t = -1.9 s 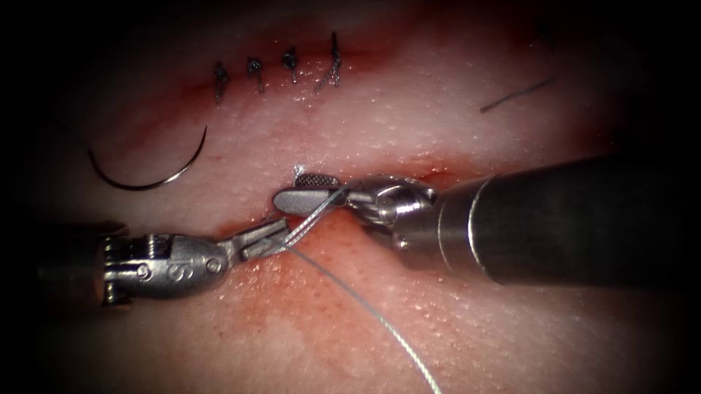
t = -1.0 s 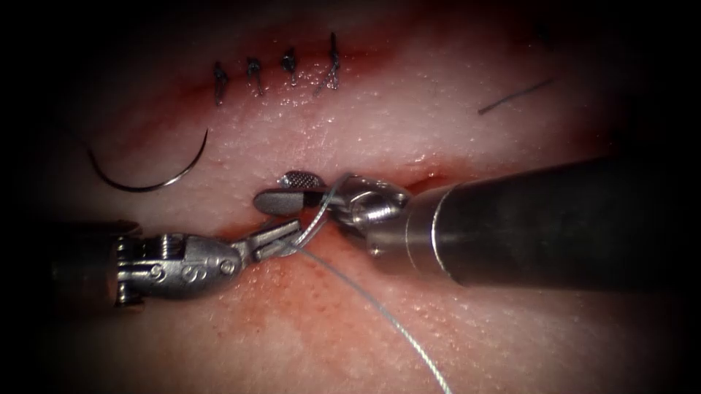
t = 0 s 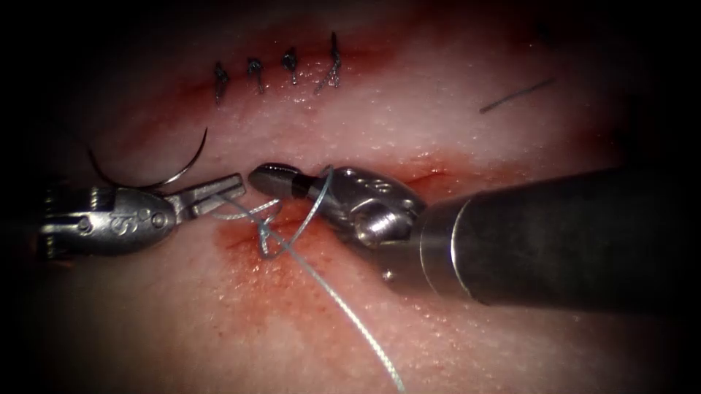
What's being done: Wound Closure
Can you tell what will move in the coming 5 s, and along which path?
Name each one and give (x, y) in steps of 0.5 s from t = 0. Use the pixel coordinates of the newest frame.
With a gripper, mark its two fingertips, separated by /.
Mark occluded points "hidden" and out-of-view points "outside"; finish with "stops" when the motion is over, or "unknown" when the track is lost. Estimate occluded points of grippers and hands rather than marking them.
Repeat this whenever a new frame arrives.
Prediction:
long light-blue suture thread: (303, 259) (284, 237) (260, 216) (216, 201) (172, 187) (151, 192) (152, 199) (177, 193) (198, 182) stops
short light-blue suture tail: (273, 194) (271, 219) (270, 242) (274, 253) (277, 264) (282, 267) (290, 274) (300, 279) (299, 274) (290, 274) (287, 273)
left gripper: (239, 177)/(243, 190) (216, 127)/(220, 139) (192, 82)/(196, 92) (164, 55)/(169, 64) (137, 27)/(141, 36) (103, 38)/(107, 47) (98, 54)/(102, 62) (118, 22)/(123, 31) outside outside outside
right gripper: (252, 173)/(250, 180) (253, 209)/(251, 216) (254, 241)/(253, 248) (262, 256)/(261, 262) (269, 270)/(268, 276) (277, 276)/(276, 282) (292, 278)/(291, 285) (301, 286)/(300, 292) (323, 262)/(321, 324) (290, 196)/(282, 260) (245, 186)/(235, 247)

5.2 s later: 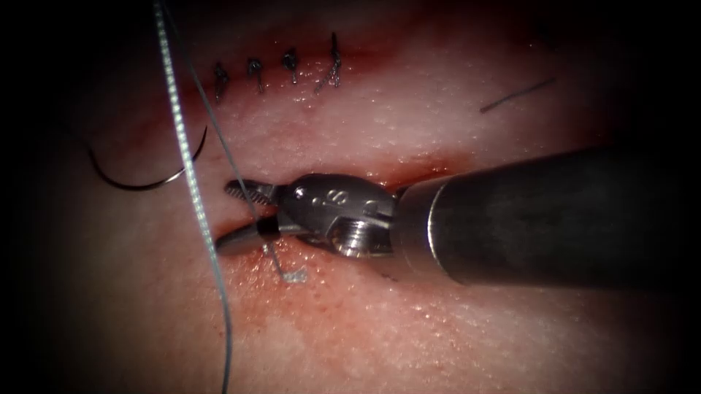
long light-blue suture thread: (199, 180) (198, 189) (198, 199) (197, 200) (231, 209) (433, 235) (610, 317) (650, 293) stops
left gripper: outside outside outside outside outside (471, 35)/(484, 40) (617, 183)/(624, 236) (498, 234)/(495, 384) (402, 269)/(395, 362) (376, 241)/(376, 314) (377, 240)/(377, 311)
right gripper: (226, 187)/(216, 246) (201, 195)/(196, 228) (186, 198)/(182, 217) (228, 170)/(219, 235) (382, 130)/(380, 199) (493, 46)/(484, 111) (489, 49)/(482, 112) (481, 53)/(475, 117) (477, 53)/(470, 119) stops

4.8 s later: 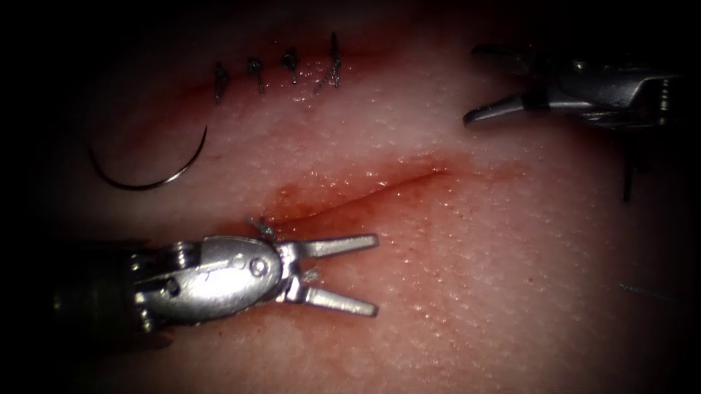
short light-blue suture tail: (297, 273) (297, 273) (297, 273) (297, 273) (297, 273) (297, 273) (297, 273) (297, 273) (297, 273) (290, 273) (274, 273)
left gripper: (377, 240)/(377, 311) (377, 240)/(377, 311) (377, 240)/(377, 311) (369, 242)/(371, 311) (332, 251)/(342, 313) (308, 256)/(323, 310) (305, 254)/(319, 300) (313, 260)/(322, 290) (310, 251)/(324, 292) (311, 263)/(314, 274) (292, 265)/(296, 276)
right gripper: (472, 51)/(464, 119) (472, 51)/(464, 119) (472, 51)/(464, 119) (468, 54)/(461, 122) (447, 67)/(442, 138) (430, 81)/(425, 152) (416, 97)/(412, 166) (406, 108)/(402, 177) (396, 118)/(394, 186) (346, 170)/(357, 235) (279, 201)/(300, 263)

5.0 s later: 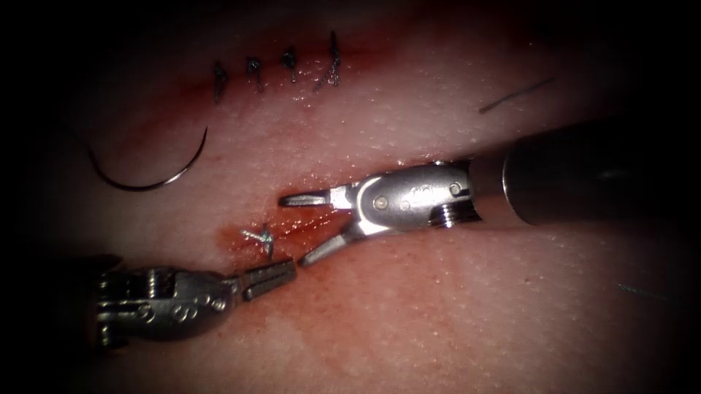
short light-blue suture tail: (274, 273) (271, 258) (270, 262) (269, 265) (268, 268) (242, 278) (169, 296) (112, 310) (92, 309) (80, 308) (80, 308)
left gripper: (292, 265)/(296, 276) (285, 252)/(287, 264) (286, 256)/(288, 267) (287, 260)/(290, 271) (288, 264)/(291, 275) (265, 274)/(267, 285) (186, 285)/(194, 324) (115, 281)/(133, 358) (88, 267)/(105, 339) (94, 233)/(115, 298) (149, 170)/(181, 224)
right gripper: (279, 201)/(300, 263) (263, 212)/(284, 276) (241, 224)/(263, 285) (219, 236)/(242, 295) (197, 247)/(221, 304) (233, 230)/(248, 274) (329, 158)/(345, 234) (384, 131)/(393, 209) (383, 140)/(394, 215) (386, 146)/(398, 218) (394, 148)/(404, 219)

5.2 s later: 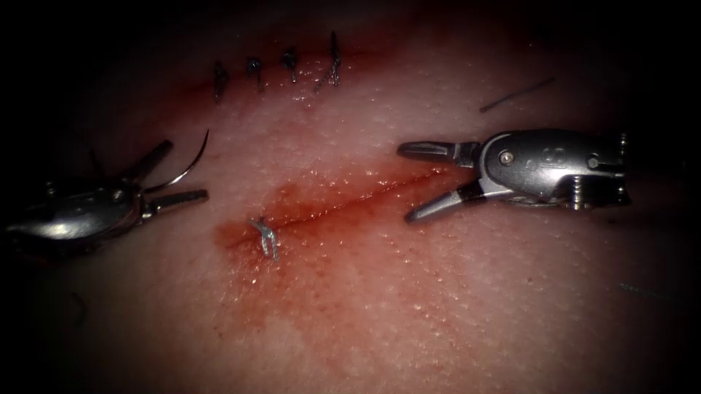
curved suture needle: (149, 178) (151, 180) (156, 183) (161, 186) (183, 195) (279, 227) (305, 246) (313, 263) (308, 269) (292, 258) (342, 202)
long light-blue suture thread: (650, 293) (650, 293) (457, 214) (264, 135) (111, 74) (117, 85) (130, 90) (146, 93) (154, 90) (170, 73) (154, 71)
left gripper: (171, 144)/(207, 195) (173, 142)/(216, 205) (190, 162)/(218, 208) (206, 182)/(220, 211) (239, 208)/(241, 224) (336, 259)/(336, 277) (359, 287)/(357, 305) (364, 310)/(359, 326) (366, 320)/(358, 343) (362, 301)/(348, 362) (336, 228)/(329, 337)
right gripper: (398, 149)/(406, 219) (395, 153)/(403, 223) (397, 155)/(405, 225) (398, 157)/(408, 227) (400, 157)/(411, 226) (408, 147)/(419, 213) (357, 163)/(378, 222) (290, 185)/(324, 238) (258, 200)/(285, 245) (247, 213)/(252, 229) (307, 163)/(310, 174)

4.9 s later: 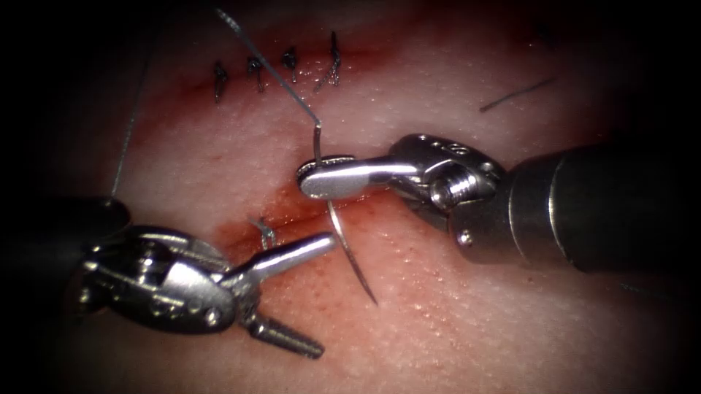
curved suture needle: (336, 217) (350, 176) (339, 183) (330, 185) (326, 180) (329, 194) (332, 210) (336, 211) (340, 208) (343, 205) (331, 200)
long light-blue suture thread: (147, 68) (166, 76) (163, 69) (162, 67) (161, 70) (168, 76) (174, 79) (174, 80) (173, 79) (172, 79) (168, 89)
left gripper: (333, 241)/(321, 352) (346, 200)/(355, 296) (352, 195)/(370, 276) (352, 204)/(367, 268) (354, 231)/(359, 257) (360, 249)/(362, 267) (368, 262)/(370, 279) (353, 249)/(358, 291) (334, 230)/(342, 304) (314, 211)/(325, 316) (312, 231)/(319, 290)
right gripper: (298, 172)/(301, 186) (321, 148)/(322, 154) (310, 157)/(311, 162) (303, 163)/(304, 168) (302, 164)/(304, 169) (301, 166)/(303, 179) (297, 161)/(300, 185) (296, 156)/(299, 179) (296, 151)/(298, 170) (296, 146)/(298, 161) (284, 138)/(285, 156)

